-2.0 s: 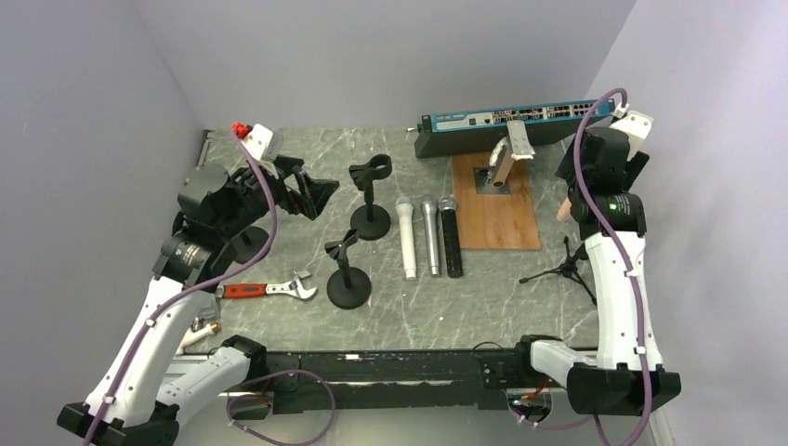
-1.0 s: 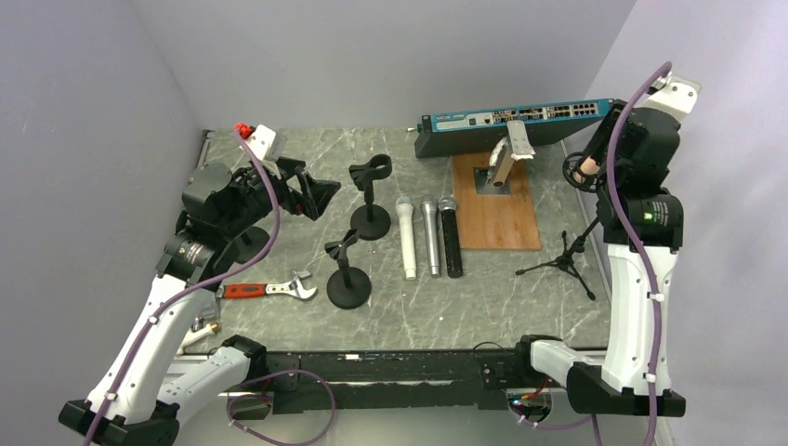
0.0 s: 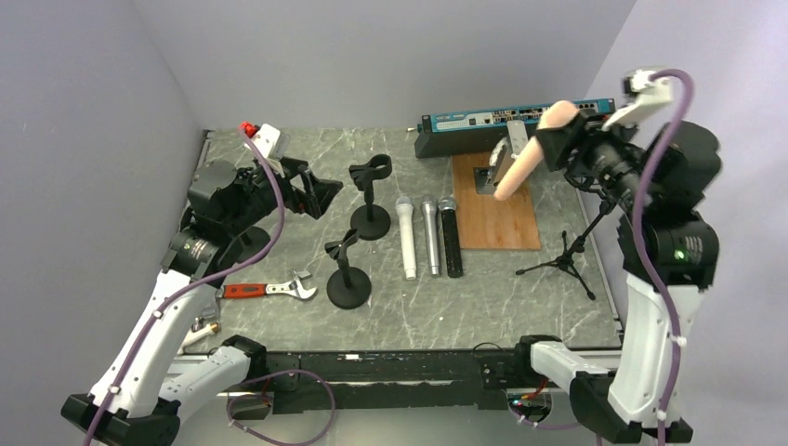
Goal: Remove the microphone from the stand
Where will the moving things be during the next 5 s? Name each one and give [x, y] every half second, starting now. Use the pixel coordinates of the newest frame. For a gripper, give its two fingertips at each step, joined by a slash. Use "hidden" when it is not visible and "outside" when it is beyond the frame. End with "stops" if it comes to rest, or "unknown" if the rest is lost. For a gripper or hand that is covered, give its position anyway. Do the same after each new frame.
pink microphone: [533, 150] [420, 234] [400, 235] [400, 243] [400, 240] [397, 237] stops
robot's left gripper: [309, 164]/[341, 183] [311, 165]/[343, 183] [314, 166]/[346, 184] [316, 167]/[348, 186] [316, 167]/[348, 186] [316, 167]/[348, 186] [316, 167]/[349, 186] [317, 167]/[349, 187] [318, 168]/[350, 188] [324, 173]/[356, 195] [326, 174]/[358, 196]
robot's right gripper: [538, 129]/[561, 127] [420, 211]/[436, 209] [398, 212]/[414, 212] [393, 209]/[408, 208] [387, 207]/[402, 205] [386, 207]/[404, 204] [398, 206]/[426, 203] [461, 171]/[500, 176] [539, 187]/[580, 208] [587, 205]/[619, 230] [599, 197]/[617, 210]

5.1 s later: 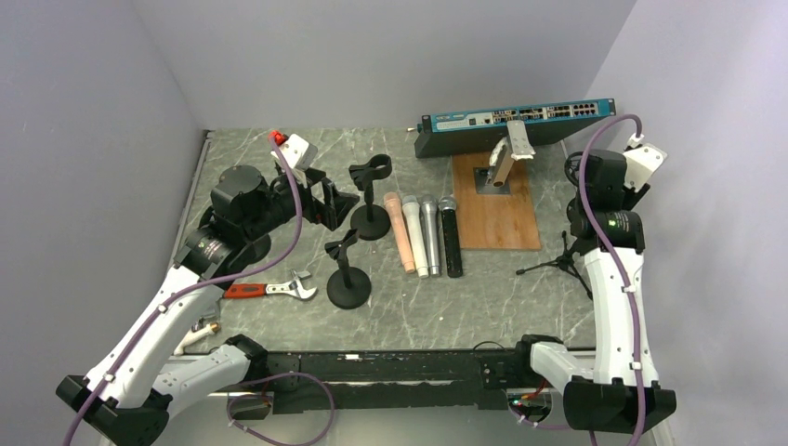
black tripod stand with shock mount: [575, 228] [565, 220] [529, 209] [449, 228] [423, 259] [408, 263] [399, 260] [397, 264] [398, 271] stops
robot's left gripper: [326, 174]/[358, 196] [327, 174]/[359, 197] [328, 175]/[359, 197] [315, 171]/[349, 191] [285, 168]/[325, 184] [283, 168]/[324, 183] [275, 170]/[317, 182] [273, 170]/[314, 182] [290, 170]/[329, 187] [336, 182]/[364, 212] [375, 195]/[389, 237]
robot's right gripper: [601, 197]/[618, 208] [602, 199]/[606, 201] [581, 183]/[585, 185] [498, 184]/[501, 183] [471, 208]/[475, 208] [437, 218]/[441, 218] [418, 213]/[422, 212] [389, 241]/[418, 232] [401, 247]/[435, 237] [421, 247]/[454, 240] [445, 269]/[472, 273]

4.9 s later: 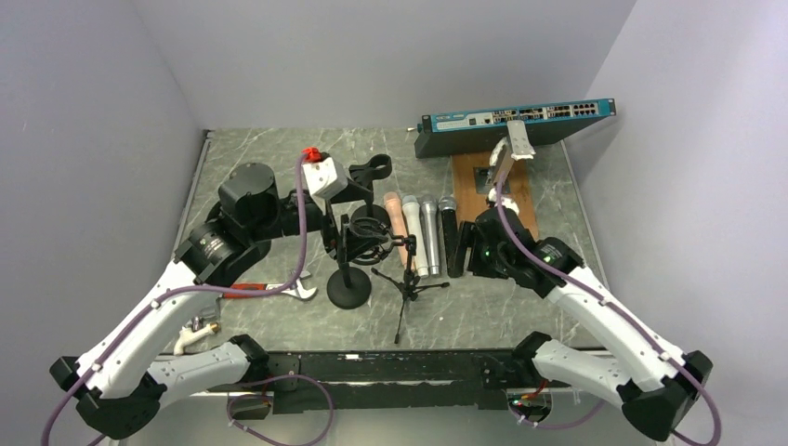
black tripod stand with shock mount: [398, 271] [398, 271] [398, 271] [398, 271] [399, 269] [399, 257] stops
robot's left gripper: [373, 195]/[387, 237] [355, 202]/[373, 244] [341, 197]/[364, 237] [345, 197]/[368, 237] [336, 197]/[362, 235] [310, 185]/[344, 216] [314, 185]/[348, 216] [328, 190]/[359, 221] stops
robot's right gripper: [450, 261]/[478, 265] [416, 275]/[427, 278] [413, 276]/[418, 277] [412, 279]/[415, 279] [414, 276]/[417, 275] [418, 259]/[422, 257] [411, 258]/[416, 254] [417, 259]/[422, 255] [416, 267]/[436, 262] [412, 264]/[425, 265] [412, 262]/[419, 261]

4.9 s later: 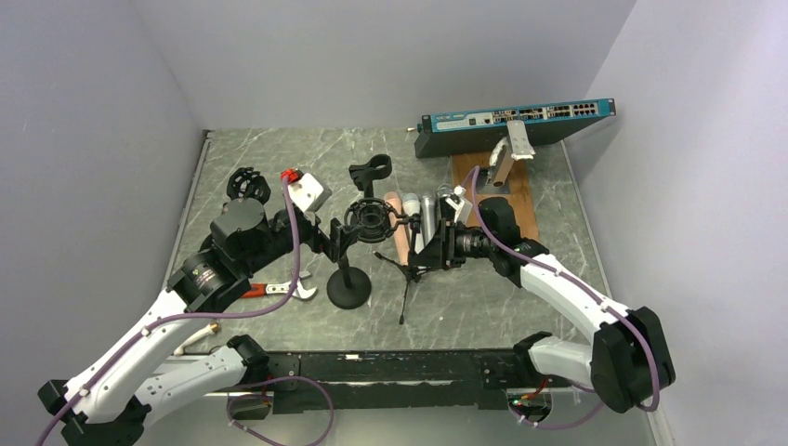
robot's right gripper: [413, 261]/[419, 261] [413, 263]/[417, 262] [409, 260]/[415, 257] [413, 258]/[420, 253] [407, 270]/[428, 258] [413, 257]/[427, 256] [406, 261]/[410, 261] [411, 258]/[416, 257] [411, 260]/[418, 257] [412, 259]/[438, 248] [419, 236]/[445, 228]

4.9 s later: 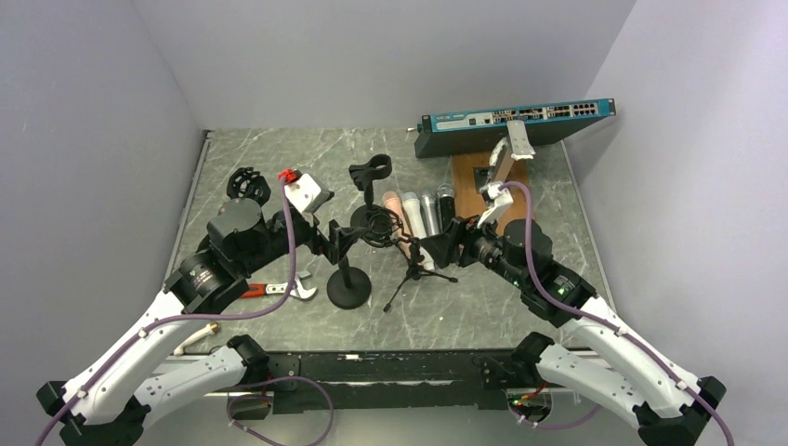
robot's right gripper: [422, 240]/[447, 231] [411, 257]/[437, 242] [401, 259]/[418, 247] [402, 251]/[414, 243] [422, 230]/[435, 223] [396, 247]/[425, 230] [391, 248]/[424, 227] [392, 232]/[420, 217] [395, 240]/[427, 223] [397, 232]/[429, 219] [401, 238]/[434, 224]

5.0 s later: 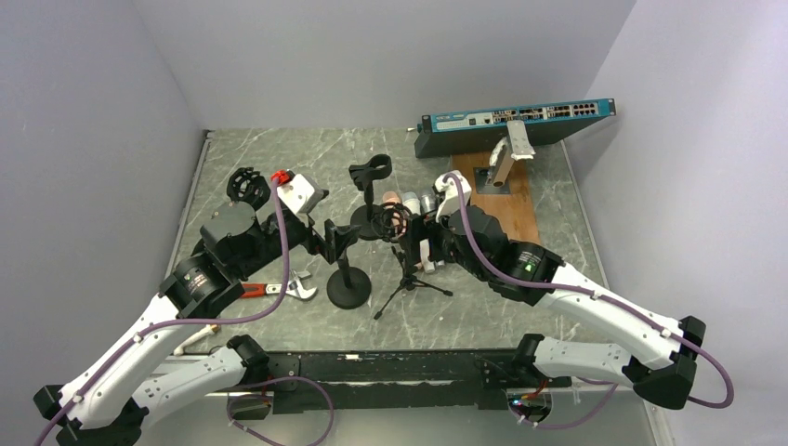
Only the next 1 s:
robot's left gripper: [329, 192]/[360, 224] [294, 181]/[332, 210] [138, 196]/[182, 206]
robot's right gripper: [401, 237]/[435, 224] [421, 203]/[462, 189] [509, 171]/[548, 165]

